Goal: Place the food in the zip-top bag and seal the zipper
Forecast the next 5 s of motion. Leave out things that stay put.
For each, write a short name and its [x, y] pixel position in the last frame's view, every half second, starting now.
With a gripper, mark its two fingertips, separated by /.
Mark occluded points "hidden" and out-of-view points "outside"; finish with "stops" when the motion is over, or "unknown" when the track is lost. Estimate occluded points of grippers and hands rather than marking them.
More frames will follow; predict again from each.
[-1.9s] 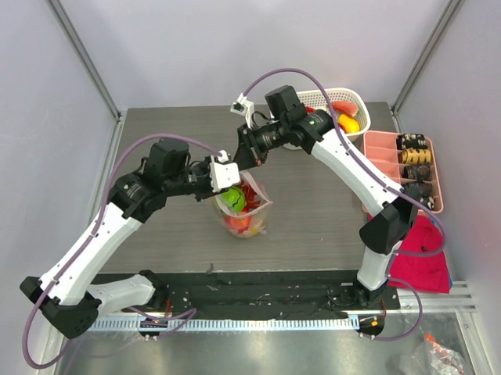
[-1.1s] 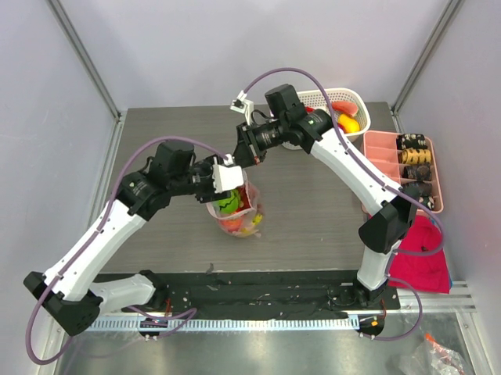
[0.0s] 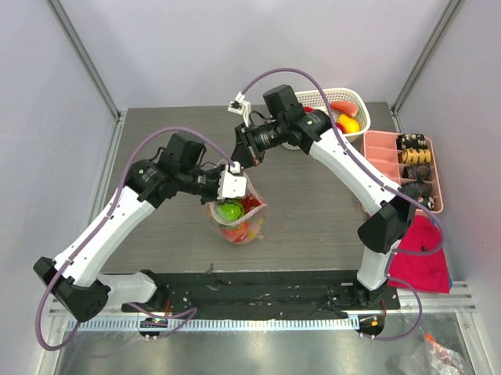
clear zip-top bag of toy food: [238, 209] [235, 210] [228, 212] [220, 210] [215, 209] [216, 210] [217, 215] stops
green toy watermelon: [230, 209] [234, 212] [238, 220] [232, 221] [223, 222] [223, 223] [229, 226] stops
robot's left gripper: [239, 192]/[238, 198] [242, 195]/[242, 196] [238, 192]/[237, 193] [241, 202]/[240, 203] [242, 207]/[241, 208] [241, 203]/[241, 207] [250, 199]/[250, 213] [256, 199]/[256, 209] [259, 197]/[260, 208] [261, 200]/[262, 208] [261, 206]/[261, 212]
robot's right gripper: [227, 170]/[227, 170] [226, 170]/[226, 170] [226, 170]/[226, 170] [226, 171]/[226, 171] [224, 174]/[224, 174] [221, 175]/[221, 175] [220, 175]/[220, 175] [220, 176]/[220, 176] stops

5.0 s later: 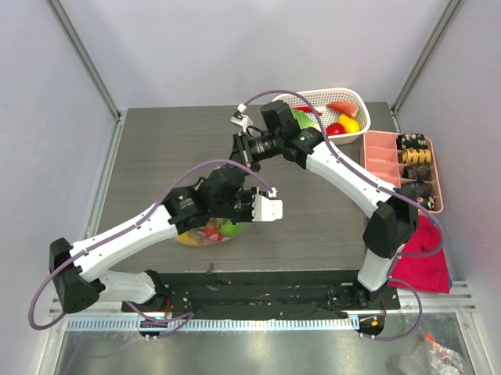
clear zip-top bag of toy food: [216, 216] [220, 210] stops
robot's left gripper: [261, 206]/[261, 212] [228, 166]/[237, 190] [194, 179]/[204, 198] [208, 190]/[210, 194] [206, 185]/[206, 185] stops
robot's right gripper: [220, 180]/[220, 180] [225, 177]/[225, 177] [226, 177]/[226, 177] [227, 178]/[227, 178] [227, 176]/[233, 165] [219, 190]/[220, 169] [209, 180]/[210, 162] [203, 183]/[203, 170] [204, 179]/[204, 179] [202, 181]/[202, 167] [200, 179]/[200, 175]

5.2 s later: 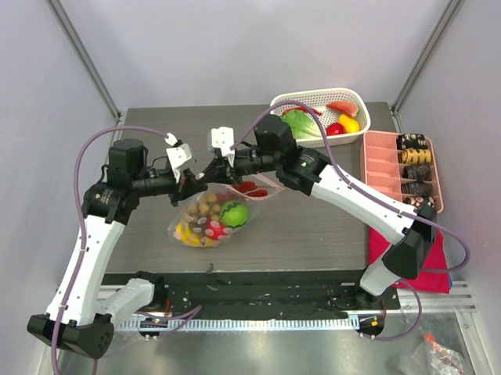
clear zip-top bag of toy food: [220, 209] [219, 211] [218, 212] [219, 211] [219, 212] [218, 212] [220, 212] [222, 213] [222, 214] [229, 215] [240, 211]
green toy watermelon: [234, 214] [232, 219] [230, 220] [232, 219] [232, 219] [231, 219] [233, 219] [236, 219] [237, 219] [247, 223] [255, 221]
robot's left gripper: [208, 186]/[208, 187] [209, 186]/[209, 186] [209, 184]/[209, 184] [210, 183]/[210, 183] [210, 183]/[210, 183] [210, 183]/[210, 183] [210, 183]/[210, 184] [209, 180]/[210, 181] [209, 182]/[209, 182] [206, 174]/[206, 174] [208, 168]/[215, 186]
robot's right gripper: [200, 178]/[200, 177] [206, 177]/[206, 176] [213, 184]/[213, 171] [209, 179]/[209, 166] [208, 182]/[208, 171] [207, 179]/[207, 169] [208, 174]/[208, 174] [209, 177]/[209, 176] [213, 179]/[213, 179] [243, 187]/[243, 187] [236, 175]/[236, 174]

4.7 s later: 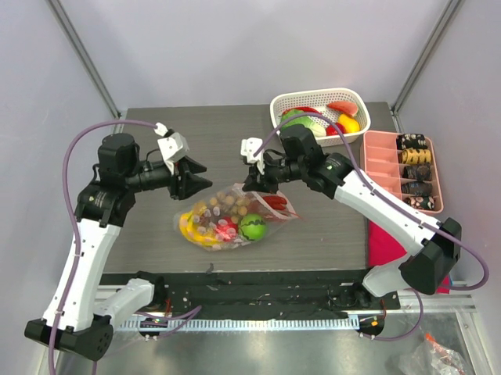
clear zip-top bag of toy food: [234, 216] [245, 207] [237, 212] [234, 214] [236, 206] [238, 206] [243, 199] [238, 209] [235, 214] [226, 202] [193, 146]
green toy watermelon: [253, 227] [256, 217] [251, 220] [247, 219] [248, 211] [252, 212] [254, 207] [242, 215] [240, 218] [234, 203] [196, 136]
robot's left gripper: [207, 170]/[212, 182] [212, 167]/[219, 187] [225, 184]/[226, 186] [219, 185]/[219, 185] [211, 178]/[211, 179] [209, 175]/[209, 176] [204, 162]/[216, 182] [229, 155]/[233, 181] [246, 174]/[244, 199] [234, 184]/[234, 184] [187, 111]/[187, 111]
robot's right gripper: [243, 186]/[244, 185] [227, 176]/[227, 175] [223, 179]/[223, 179] [230, 181]/[230, 180] [269, 184]/[269, 184] [292, 187]/[292, 186] [295, 189]/[295, 188] [272, 194]/[272, 193] [266, 197]/[266, 196] [263, 201]/[268, 169] [264, 176]/[283, 150]

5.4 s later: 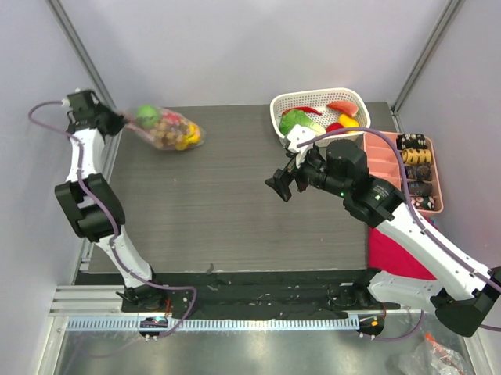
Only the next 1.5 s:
clear zip-top bag of toy food: [164, 129] [156, 137] [149, 145] [149, 145]
green toy watermelon: [147, 117] [136, 132] [126, 146] hidden
robot's left gripper: [128, 121]/[128, 121] [102, 172]/[116, 156] [103, 173]/[129, 160] [162, 176]/[189, 179]
robot's right gripper: [267, 180]/[286, 154] [268, 184]/[287, 159] [286, 184]/[310, 168] [310, 191]/[335, 184]

